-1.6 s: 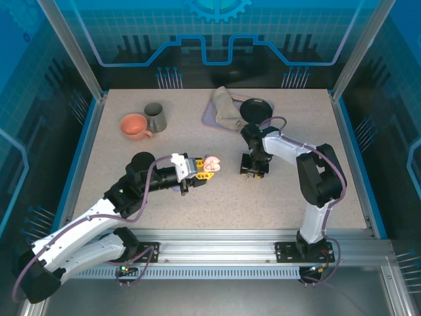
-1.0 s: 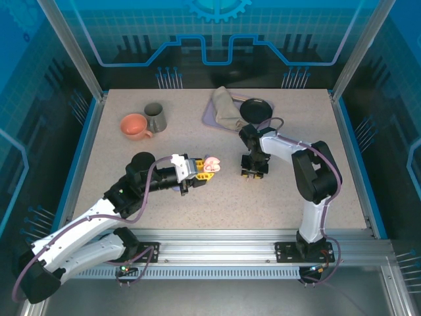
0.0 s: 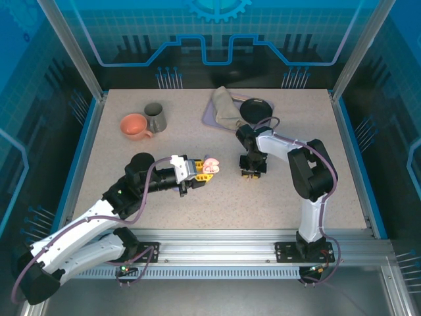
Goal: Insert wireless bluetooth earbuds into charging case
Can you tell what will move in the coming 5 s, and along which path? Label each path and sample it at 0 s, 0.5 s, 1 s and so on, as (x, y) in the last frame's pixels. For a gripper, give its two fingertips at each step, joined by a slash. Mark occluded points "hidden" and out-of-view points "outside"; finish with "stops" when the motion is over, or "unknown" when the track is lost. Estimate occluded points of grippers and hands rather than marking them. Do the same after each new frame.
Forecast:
pink charging case: (210, 166) (212, 166) (214, 167) (220, 162) (227, 156) (232, 155) stops
robot's left gripper: (210, 167)/(212, 173) (211, 168)/(212, 174) (214, 168)/(215, 173) (220, 165)/(222, 169) (229, 158)/(231, 162) stops
robot's right gripper: (248, 177)/(253, 178) (248, 177)/(252, 177) (250, 172)/(255, 173) (255, 151)/(259, 152) (253, 145)/(257, 145) (240, 150)/(244, 150) (237, 148)/(242, 148) (236, 148)/(240, 148) (236, 149)/(240, 149) (234, 151)/(239, 151) (233, 153)/(244, 152)

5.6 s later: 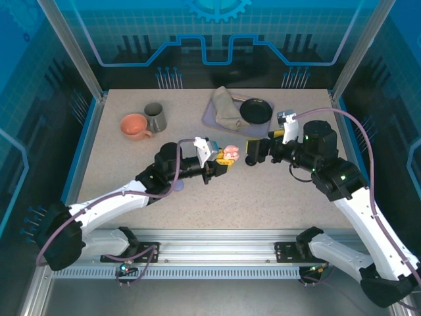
pink charging case: (231, 153) (231, 152) (231, 152) (231, 153) (231, 155) (230, 158) (230, 159) (229, 160) (234, 156) (236, 159) (232, 161)
robot's left gripper: (231, 155)/(233, 160) (231, 152)/(233, 157) (232, 151)/(233, 156) (233, 151)/(234, 156) (232, 154)/(233, 159) (231, 156)/(232, 162) (231, 157)/(232, 162) (230, 159)/(231, 164) (228, 152)/(232, 172) (204, 141)/(214, 165) (191, 140)/(206, 166)
robot's right gripper: (248, 139)/(269, 135) (234, 140)/(241, 133) (231, 153)/(233, 145) (232, 154)/(234, 145) (242, 152)/(248, 133) (237, 168)/(239, 146) (233, 165)/(234, 150) (233, 162)/(233, 156) (237, 158)/(238, 153) (241, 158)/(242, 154) (234, 160)/(236, 158)

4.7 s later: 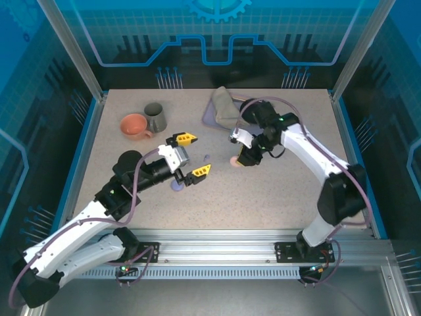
robot's left gripper: (196, 138)/(209, 163) (191, 141)/(205, 167) (191, 142)/(205, 168) (190, 141)/(206, 167) (171, 139)/(193, 153) (141, 155)/(160, 147) (130, 168)/(144, 152) (124, 170)/(134, 152) (125, 171)/(135, 153) stops
robot's right gripper: (239, 161)/(240, 159) (232, 161)/(233, 159) (230, 164)/(233, 161) (231, 164)/(236, 158) (232, 150)/(239, 140) (222, 166)/(231, 146) (196, 181)/(199, 158) (181, 190)/(181, 169) (179, 192)/(179, 175) (178, 192)/(178, 179) (180, 190)/(180, 180)

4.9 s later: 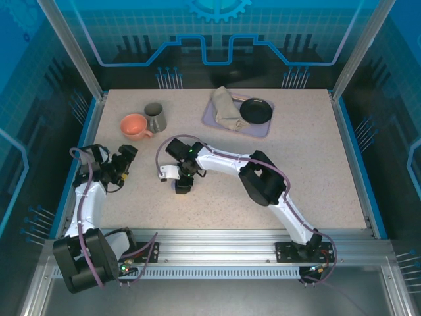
purple charging case: (178, 184) (197, 167) (211, 154) (215, 152) (215, 151) (212, 147) (216, 153) (223, 161) stops
robot's left gripper: (126, 171)/(136, 153) (142, 166)/(150, 151) (181, 152)/(188, 145) (207, 149)/(213, 146) (218, 153)/(220, 152) (214, 149)/(216, 150) (224, 160)/(225, 165) stops
robot's right gripper: (179, 190)/(179, 180) (194, 179)/(196, 169) (214, 156)/(218, 146) (215, 156)/(218, 145) (215, 155)/(219, 144) (228, 157)/(238, 133) (236, 166)/(240, 142) (232, 168)/(232, 152) (228, 168)/(227, 156) (226, 164)/(226, 158) (228, 163)/(228, 157)

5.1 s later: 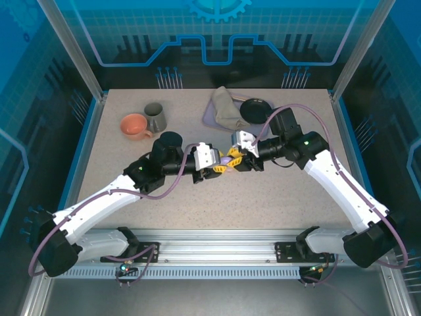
robot's right gripper: (228, 163)/(228, 157) (228, 162)/(228, 157) (228, 161)/(228, 156) (229, 161)/(229, 155) (229, 164)/(229, 152) (229, 159)/(231, 148) (233, 155)/(235, 144) (233, 159)/(238, 138) (228, 164)/(232, 142) (229, 160)/(233, 139) (230, 154)/(236, 133)

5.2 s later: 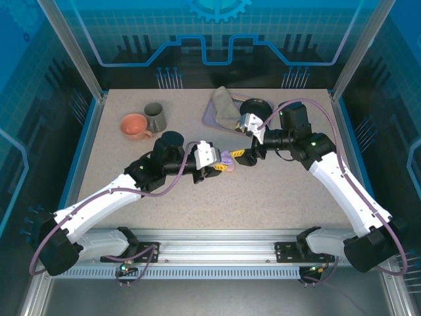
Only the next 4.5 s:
purple charging case: (226, 158) (224, 161) (223, 164) (220, 163) (214, 164) (194, 155) (174, 146) (170, 148) stops
robot's left gripper: (225, 160)/(226, 165) (224, 159)/(225, 164) (222, 164)/(223, 169) (219, 162)/(220, 167) (214, 161)/(215, 166) (189, 155)/(192, 160) (174, 149)/(178, 153) (169, 151)/(173, 154) stops
robot's right gripper: (231, 151)/(237, 130) (238, 156)/(244, 128) (249, 145)/(265, 123) (253, 131)/(271, 124) (227, 136)/(239, 134) (209, 144)/(219, 145) (195, 152)/(207, 151) (184, 158)/(195, 156) (186, 161)/(193, 159) (190, 163)/(193, 162)

